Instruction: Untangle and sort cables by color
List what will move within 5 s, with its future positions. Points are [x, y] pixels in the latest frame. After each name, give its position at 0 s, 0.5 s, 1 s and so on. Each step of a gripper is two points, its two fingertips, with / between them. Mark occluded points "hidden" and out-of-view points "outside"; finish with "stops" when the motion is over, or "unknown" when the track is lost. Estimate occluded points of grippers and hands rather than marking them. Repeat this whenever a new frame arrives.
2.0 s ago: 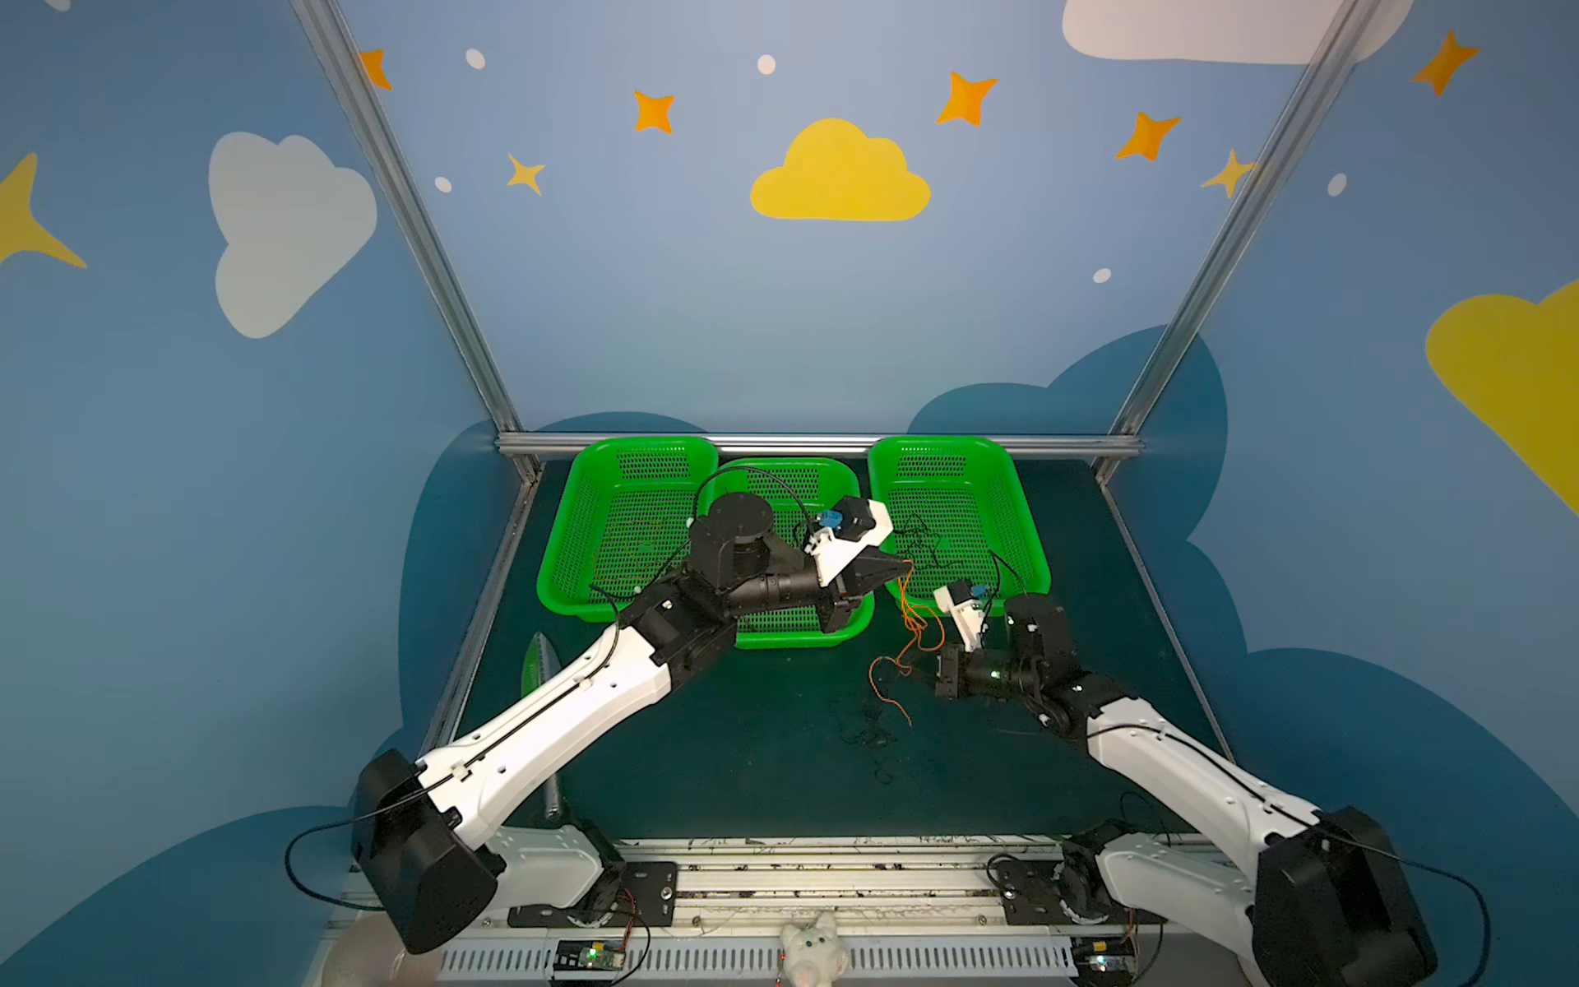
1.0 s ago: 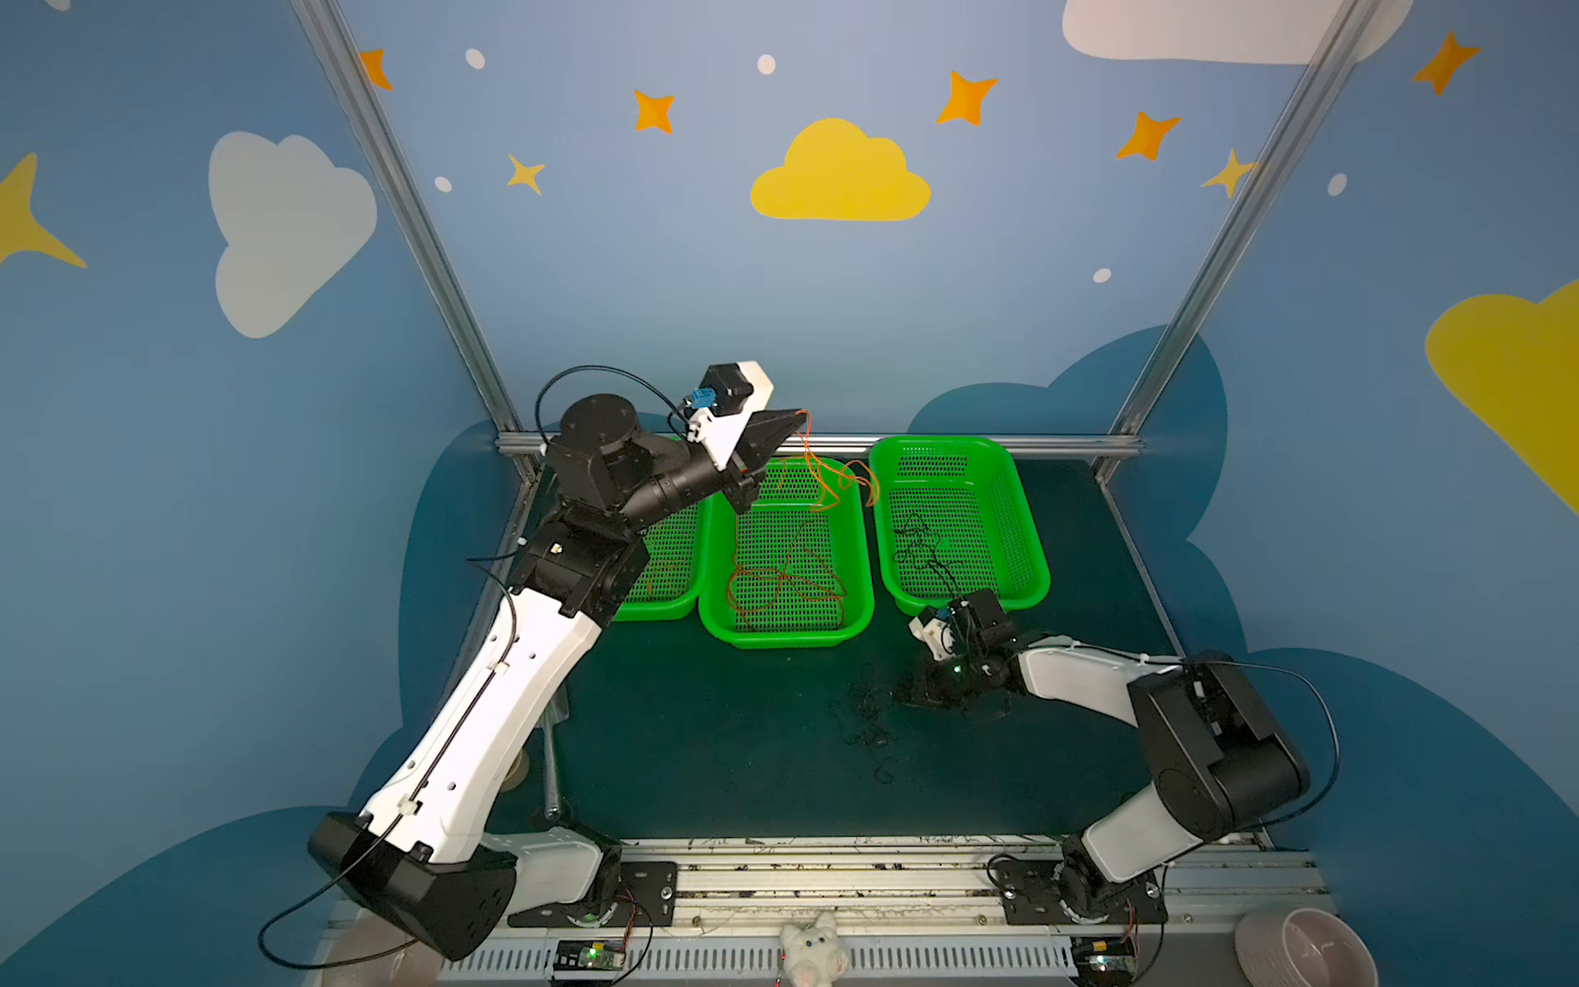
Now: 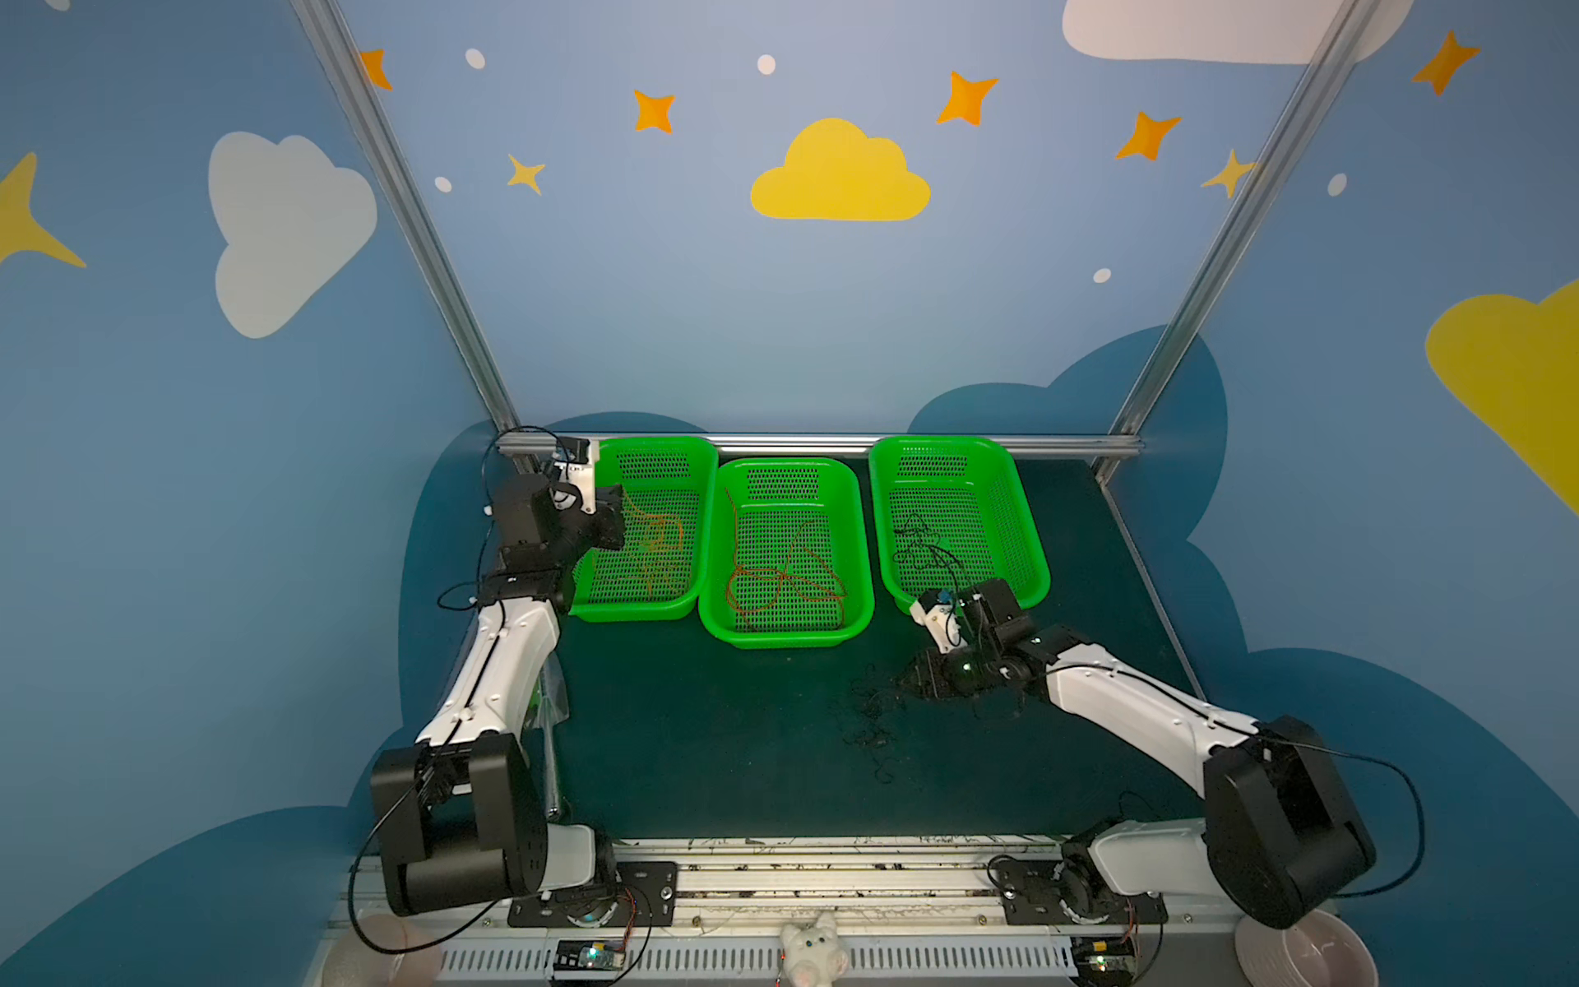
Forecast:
black cable: [938, 691] [938, 691] [938, 691] [933, 689] [924, 675] [917, 666] [912, 662] [908, 650] [908, 633] [901, 632] [859, 621]
left gripper: [624, 496]/[624, 506] [646, 508]/[639, 528] [691, 531]/[678, 550] [763, 561]/[748, 581] [833, 609]/[820, 620] [868, 636]/[858, 644] [881, 647]/[873, 656] [874, 638]/[874, 643] [839, 646]/[839, 651] [799, 656]/[799, 661] [723, 632]/[723, 637]
right gripper: [896, 679]/[898, 686] [893, 686]/[898, 696] [888, 683]/[896, 696] [898, 683]/[902, 690] [910, 659]/[913, 664] [918, 639]/[919, 644] [922, 627]/[922, 632] [934, 611]/[934, 616] [976, 593]/[976, 598] [1024, 602]/[1024, 609] [1049, 608]/[1046, 624]

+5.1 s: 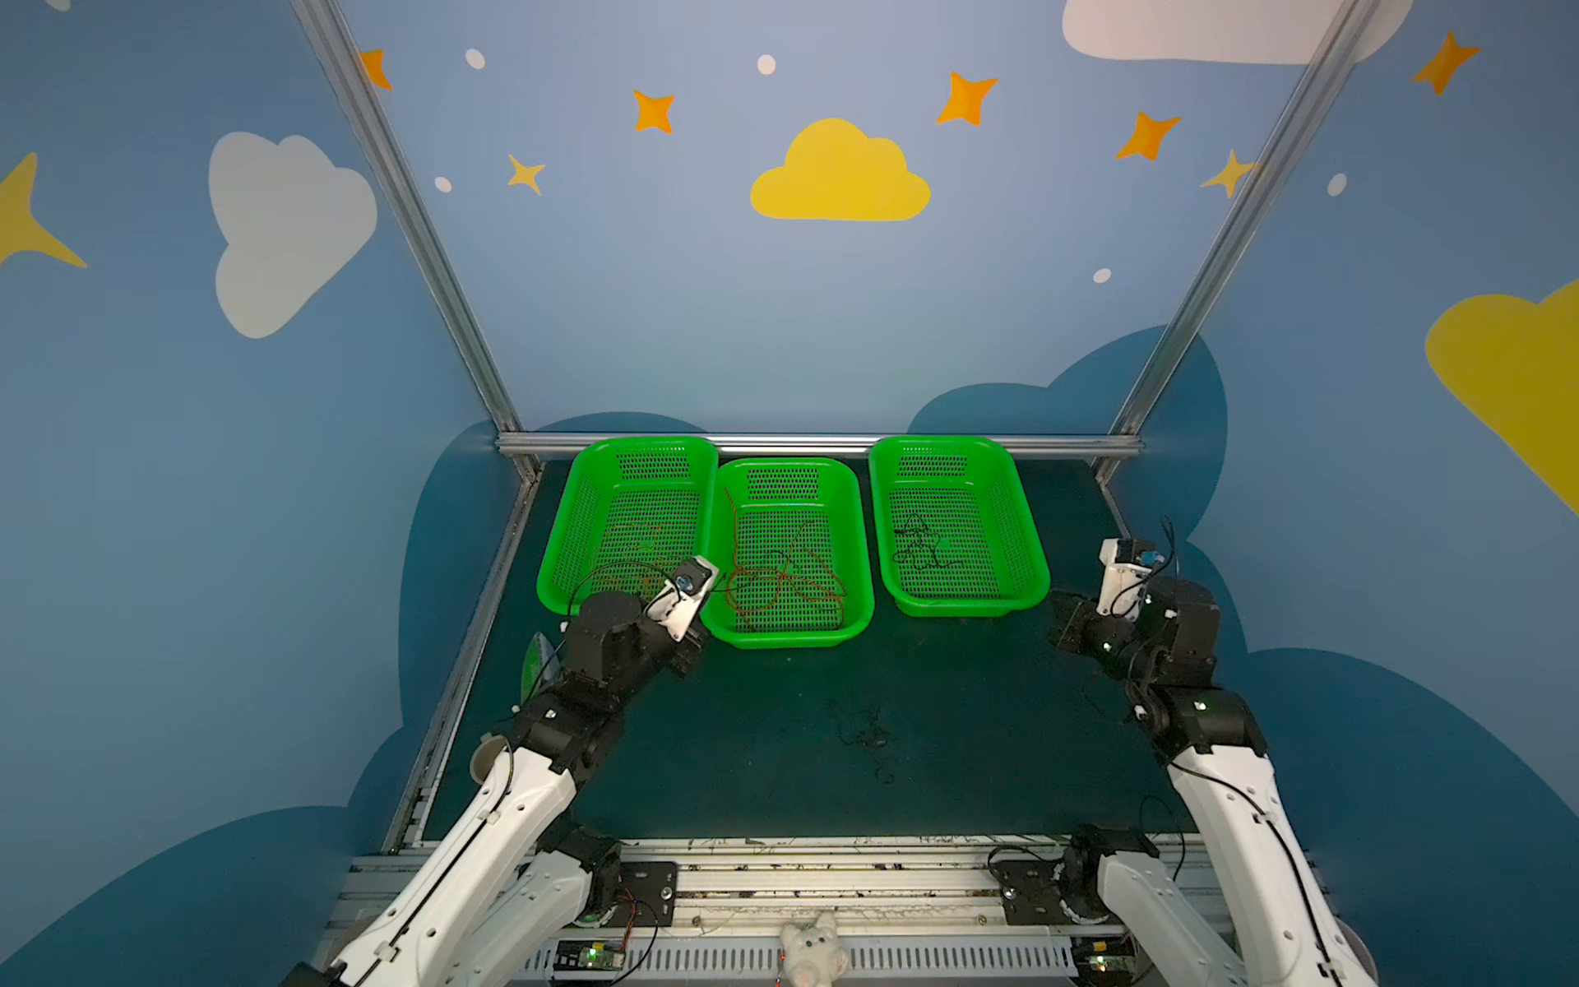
black cable: [851, 619] [762, 604] [782, 590] [842, 577] [858, 575] [877, 563] [904, 530] [934, 487] [943, 491] [955, 536] [954, 554]
left gripper: [708, 627]/[708, 632] [708, 572]/[708, 577] [772, 538]/[772, 543] [843, 518]/[843, 523] [875, 497]/[875, 502] [896, 488]/[896, 493] [887, 438]/[887, 443] [863, 367]/[863, 372] [873, 369]/[873, 374] [936, 472]/[934, 478] [942, 499]/[933, 510]
right gripper: [1054, 609]/[1051, 627] [1020, 580]/[1026, 609] [938, 578]/[930, 605] [899, 591]/[886, 611] [887, 606]/[881, 618] [865, 612]/[865, 617] [928, 606]/[928, 610] [1021, 584]/[1021, 589] [1033, 572]/[1033, 577] [1002, 543]/[1002, 550] [999, 540]/[1000, 552]

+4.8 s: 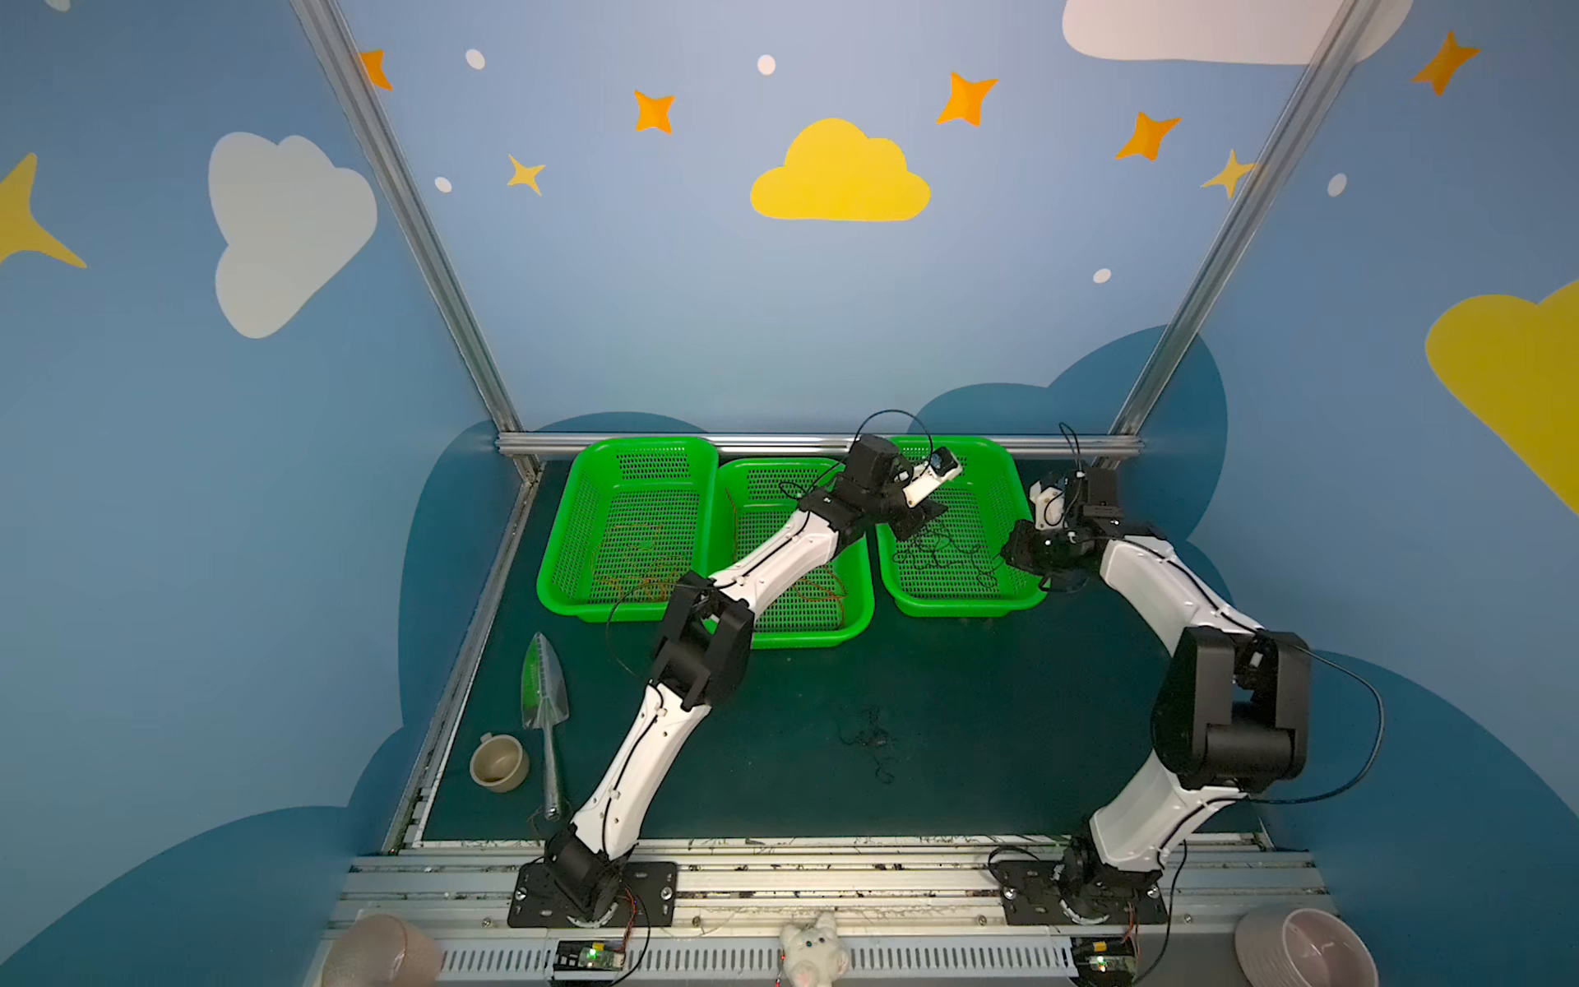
black cable: [873, 735] [873, 735] [873, 735] [873, 735] [875, 737] [878, 740] [898, 728] [904, 718] [905, 706] [898, 691] [893, 679]
left gripper: [947, 503]/[940, 513] [935, 493]/[924, 505] [869, 604]/[857, 614] [846, 693]/[835, 705] [857, 720]/[848, 731] [874, 734]/[866, 744] [876, 730]/[866, 743] [842, 722]/[830, 735] [834, 708]/[821, 723] [878, 686]/[866, 701] [899, 661]/[887, 673]
right gripper: [1002, 545]/[1002, 555] [996, 533]/[998, 547] [927, 645]/[934, 662] [879, 721]/[890, 736] [877, 735]/[886, 747] [884, 737]/[890, 746] [918, 703]/[920, 708] [930, 685]/[931, 690] [930, 667]/[930, 672] [905, 649]/[905, 654] [896, 640]/[896, 645]

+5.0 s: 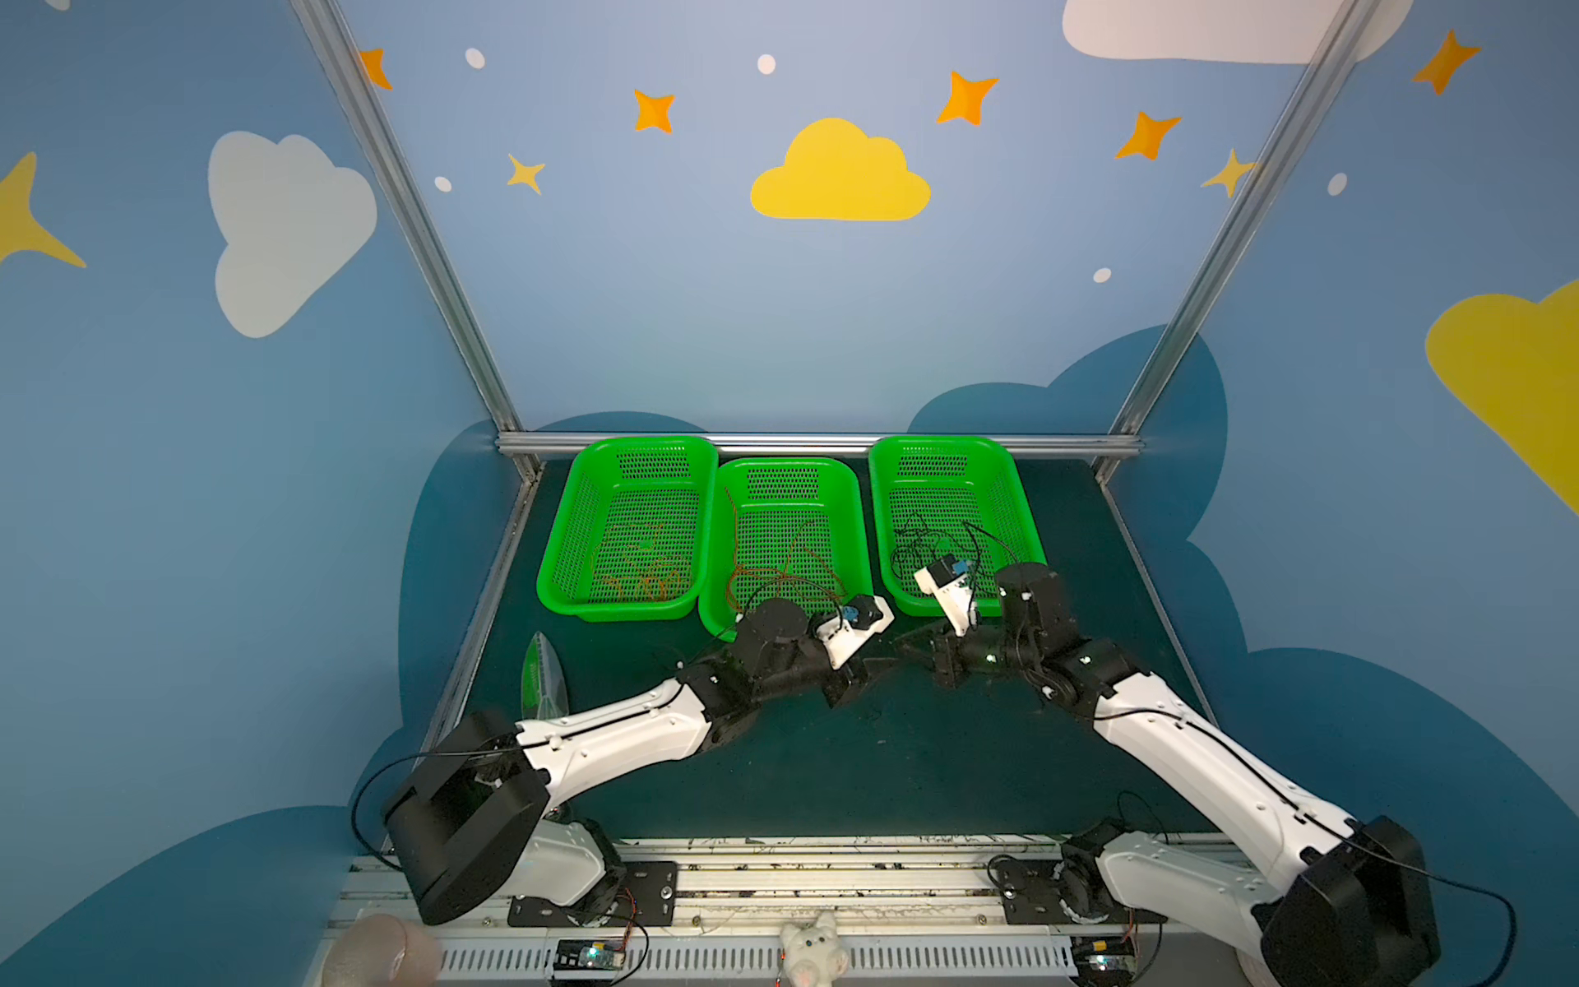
black cable: [893, 679] [893, 676] [893, 674] [893, 672] [893, 666] [898, 654] [906, 641] [910, 630] [913, 621] [918, 613] [915, 604]
left gripper: [901, 659]/[888, 671] [903, 649]/[893, 661] [905, 634]/[901, 642] [907, 629]/[904, 634] [911, 609]/[909, 614] [921, 583]/[919, 588] [940, 562]/[938, 567] [948, 549]/[946, 554] [951, 538]/[949, 543] [951, 530]/[948, 535] [940, 525]/[938, 530]
right gripper: [896, 639]/[896, 644] [893, 639]/[893, 644] [893, 637]/[893, 644] [891, 635]/[891, 646] [899, 647]/[897, 661] [898, 656]/[896, 672] [892, 658]/[889, 676] [892, 648]/[885, 667] [899, 645]/[887, 664] [914, 643]/[898, 663] [935, 639]/[912, 661]

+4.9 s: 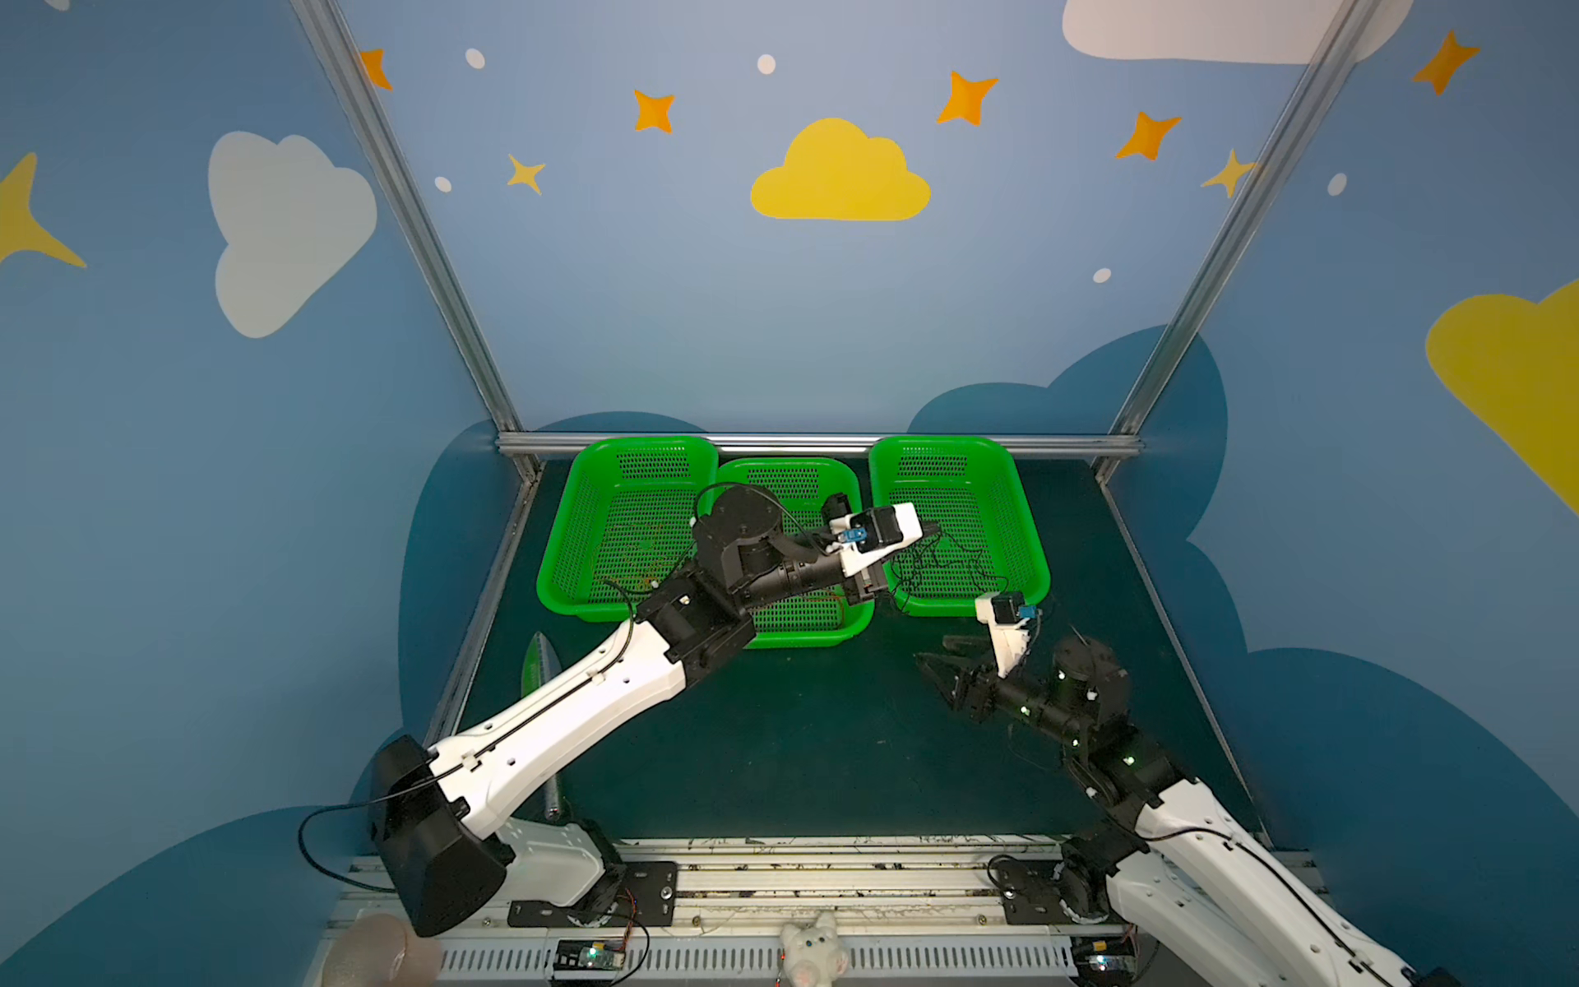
black cable: [915, 605] [915, 602] [915, 600] [915, 588] [901, 554] [848, 518] [858, 517] [909, 520] [943, 532] [943, 553] [943, 553]
left gripper: [940, 526]/[938, 531] [940, 523]/[938, 528] [945, 521]/[942, 526] [943, 505]/[941, 510] [905, 439]/[905, 444] [753, 332]/[755, 337] [758, 321]/[760, 326] [853, 367]/[854, 372] [930, 422]/[926, 431] [925, 469]/[913, 487] [775, 560]/[767, 584]
right gripper: [938, 639]/[915, 659] [915, 639]/[893, 674] [904, 639]/[886, 669] [899, 643]/[890, 660] [899, 648]/[898, 654] [950, 649]/[950, 654] [996, 621]/[996, 626] [998, 571]/[998, 576] [989, 539]/[987, 549] [991, 543]/[988, 559] [1021, 617]/[1014, 640]

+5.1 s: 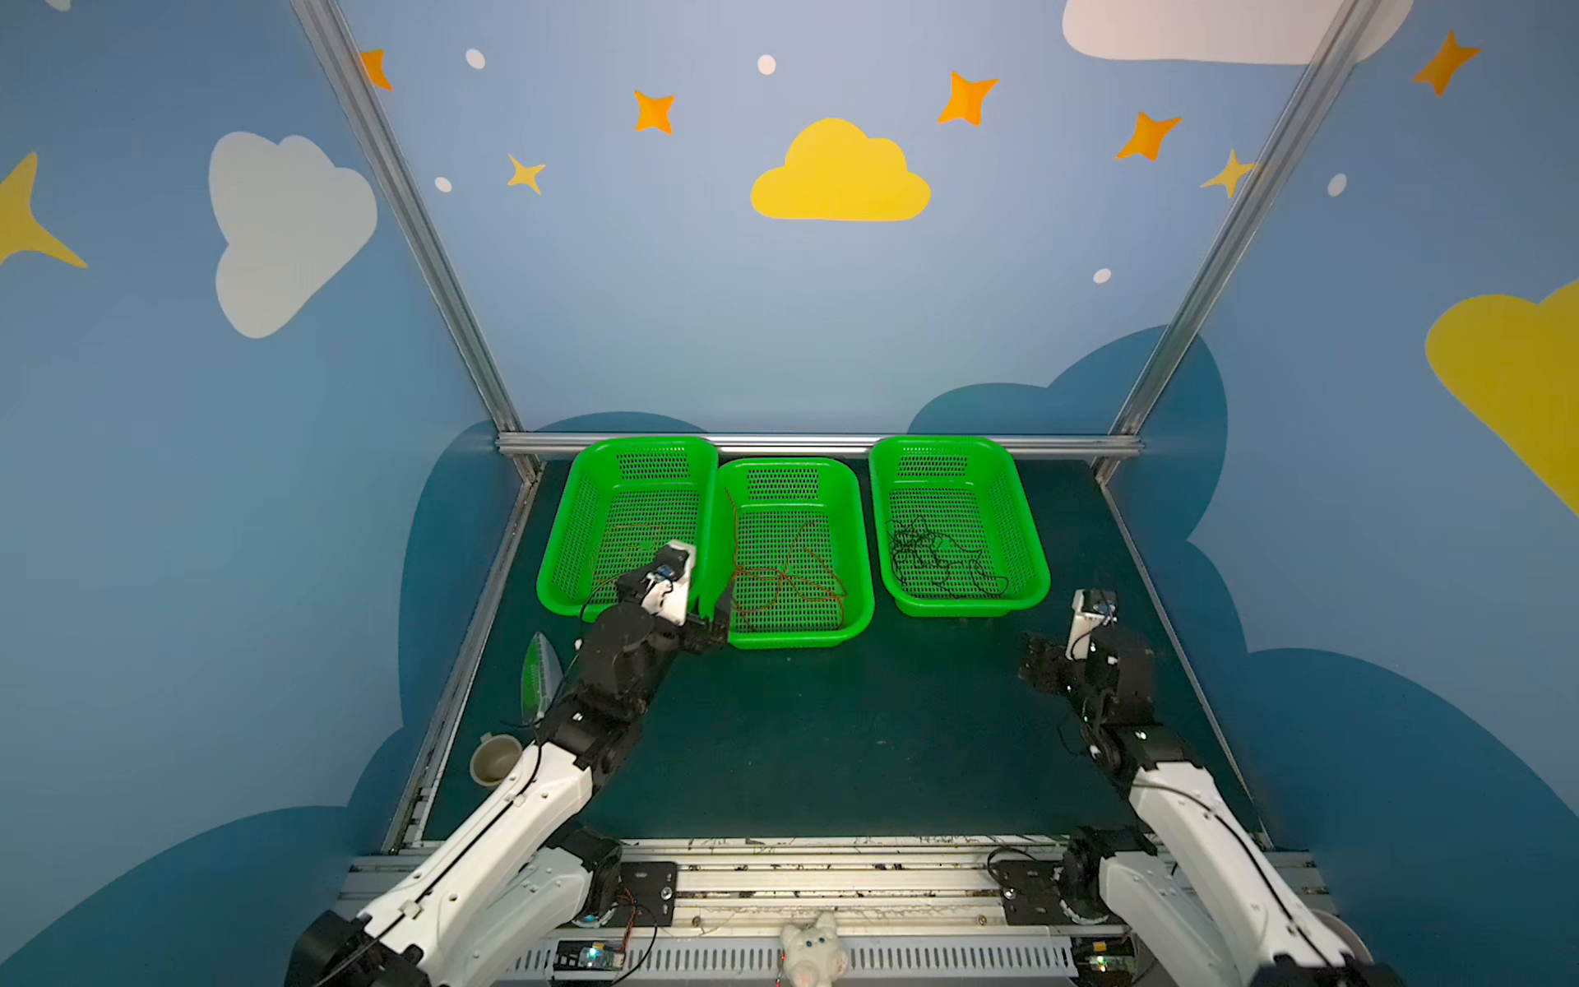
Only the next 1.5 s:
left gripper: [735, 585]/[728, 609] [675, 623]/[667, 629] stops
right gripper: [1029, 637]/[1021, 661] [1012, 621]/[1005, 645] [1002, 618]/[997, 643] [997, 617]/[992, 642]

